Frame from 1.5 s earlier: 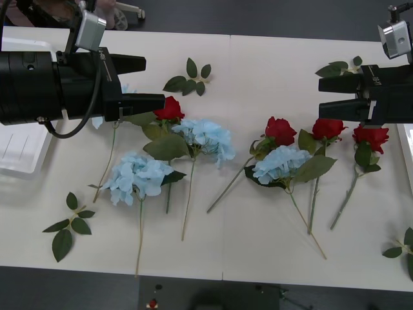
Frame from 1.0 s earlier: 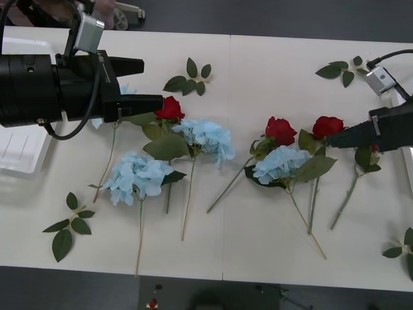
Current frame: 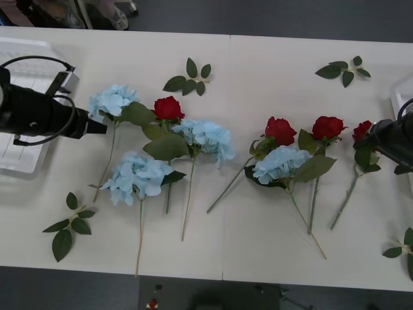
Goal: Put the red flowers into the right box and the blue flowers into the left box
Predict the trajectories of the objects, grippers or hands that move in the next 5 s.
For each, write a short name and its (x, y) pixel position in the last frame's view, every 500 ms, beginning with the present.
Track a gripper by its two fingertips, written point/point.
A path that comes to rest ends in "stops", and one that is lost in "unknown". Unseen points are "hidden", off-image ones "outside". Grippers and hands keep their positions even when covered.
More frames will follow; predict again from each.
blue hydrangea: (117, 115) (120, 115) (123, 116) hidden hidden hidden hidden (6, 107) stops
red rose: (365, 154) (365, 154) (365, 154) (372, 137) (386, 108) (399, 80) hidden hidden hidden hidden hidden
robot's left gripper: (103, 129)/(78, 124) (122, 132)/(96, 130) (129, 135)/(105, 127) (115, 127)/(114, 127) (84, 106)/(84, 106) outside outside (7, 89)/outside (80, 110)/(47, 103) (103, 200)/(71, 204) (153, 204)/(121, 216)
robot's right gripper: (358, 147)/(394, 169) (358, 152)/(393, 169) (354, 154)/(388, 171) (346, 157)/(374, 169) (360, 161)/(361, 161) (380, 119)/(380, 119) outside outside (399, 124)/outside (367, 148)/(396, 155) (322, 155)/(349, 159)

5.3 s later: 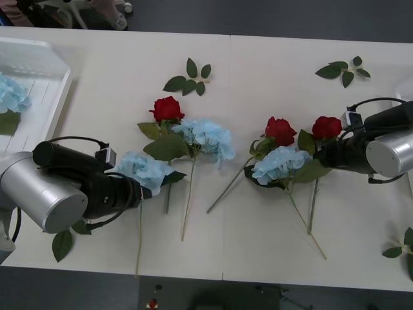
blue hydrangea: (139, 185) (143, 187) (121, 171) (103, 158) hidden (4, 91) (19, 101) (22, 103) stops
red rose: (321, 146) (321, 146) (369, 117) (407, 94) hidden hidden hidden hidden hidden hidden hidden
robot's left gripper: (148, 194)/(115, 203) (149, 193)/(116, 194) (136, 192)/(130, 192) (78, 151)/(77, 151) outside outside outside (56, 99)/(18, 96) (148, 125)/(115, 127) (174, 131)/(145, 133) (179, 129)/(166, 127)
robot's right gripper: (316, 158)/(343, 161) (311, 151)/(324, 153) (321, 147)/(321, 147) outside outside outside outside (362, 153)/(392, 145) (309, 199)/(335, 184) (286, 197)/(310, 184) (293, 199)/(303, 193)

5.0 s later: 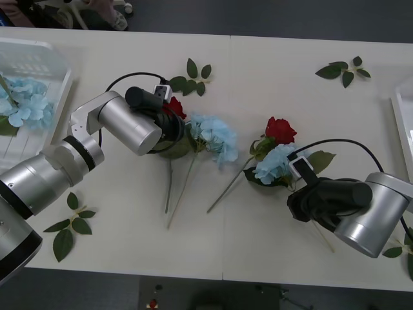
blue hydrangea: (292, 170) (303, 144) (321, 85) (354, 71) (374, 81) (347, 109) (342, 118) stops
red rose: (168, 130) (163, 109) (195, 44) (240, 22) (276, 16) stops
red rose: (265, 147) (261, 145) (260, 144) (260, 144) (260, 144) (257, 143) (252, 141) stops
robot's left gripper: (179, 129)/(166, 127) (166, 117)/(166, 117) (197, 1)/(197, 1) outside outside stops
robot's right gripper: (293, 199)/(303, 193) (298, 180)/(298, 180) (310, 120)/(310, 120) (372, 91)/(372, 91) (371, 104)/(372, 104) (359, 129)/(375, 129) (373, 147)/(386, 148) outside/(412, 98) (373, 75)/(368, 63) (287, 91)/(293, 76) (263, 65)/(269, 55)

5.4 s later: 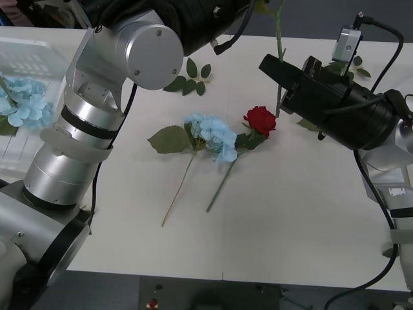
blue hydrangea: (196, 144) (196, 144) (196, 144) (196, 144) (196, 144) (199, 145) (172, 121) hidden hidden hidden (2, 127)
red rose: (275, 15) (272, 17) (351, 38) (398, 50) hidden (410, 107) (410, 107) (410, 107) hidden hidden (410, 107)
robot's left gripper: outside outside outside (170, 116)/(139, 121) (188, 162)/(159, 156) (212, 160)/(193, 148) (192, 142)/(192, 142) outside outside outside outside
robot's right gripper: (263, 58)/(263, 58) (262, 58)/(262, 58) (321, 72)/(321, 72) outside outside outside outside (375, 108)/(405, 120) (374, 133)/(404, 138) (349, 141)/(377, 143) (352, 143)/(378, 142)

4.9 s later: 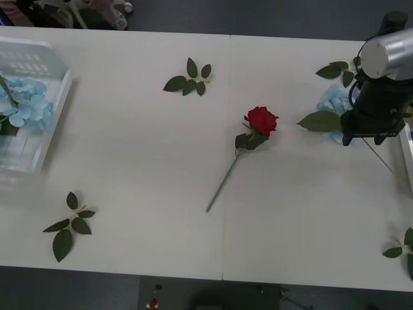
blue hydrangea: (342, 119) (354, 116) (350, 110) (340, 50) (319, 13) (290, 9) (282, 8) (279, 9) stops
robot's left gripper: outside (129, 119)/(109, 109) (208, 114)/(181, 103) (236, 115)/(208, 101) (206, 100)/(180, 96) (183, 134)/(165, 118) (233, 71)/(210, 64) (251, 69)/(227, 62) (256, 80)/(233, 70) (269, 95)/(247, 83) (271, 102)/(269, 101)
robot's right gripper: (347, 143)/(374, 143) (369, 144)/(371, 144) (359, 137)/(359, 137) (355, 70)/(355, 70) (303, 63)/(303, 63) (261, 52)/(261, 52) (254, 55)/(254, 55) stops

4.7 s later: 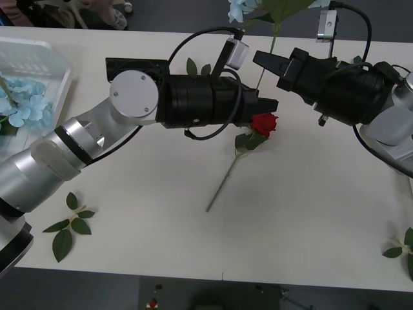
blue hydrangea: (276, 9) (276, 9) (276, 9) (247, 5) (97, 65) (7, 109) (8, 130) (9, 140) stops
red rose: (250, 140) (250, 140) (250, 140) (250, 140) (250, 140) (250, 140) (250, 140) (250, 140) (250, 141) (243, 141) (270, 107)
robot's left gripper: (276, 103)/(260, 94) (270, 101)/(270, 101) (268, 102)/(268, 102) (247, 94)/(247, 94) (4, 114)/(4, 114) outside outside outside outside (120, 123)/(102, 95) (142, 149)/(128, 106)
robot's right gripper: (255, 54)/(255, 54) (255, 54)/(255, 54) (252, 57)/(258, 59) (250, 60)/(258, 66) (302, 111)/(315, 119) (266, 144)/(296, 158) (241, 134)/(273, 147) (228, 146)/(256, 159) (231, 153)/(250, 161) (240, 156)/(241, 156) (251, 131)/(251, 131)

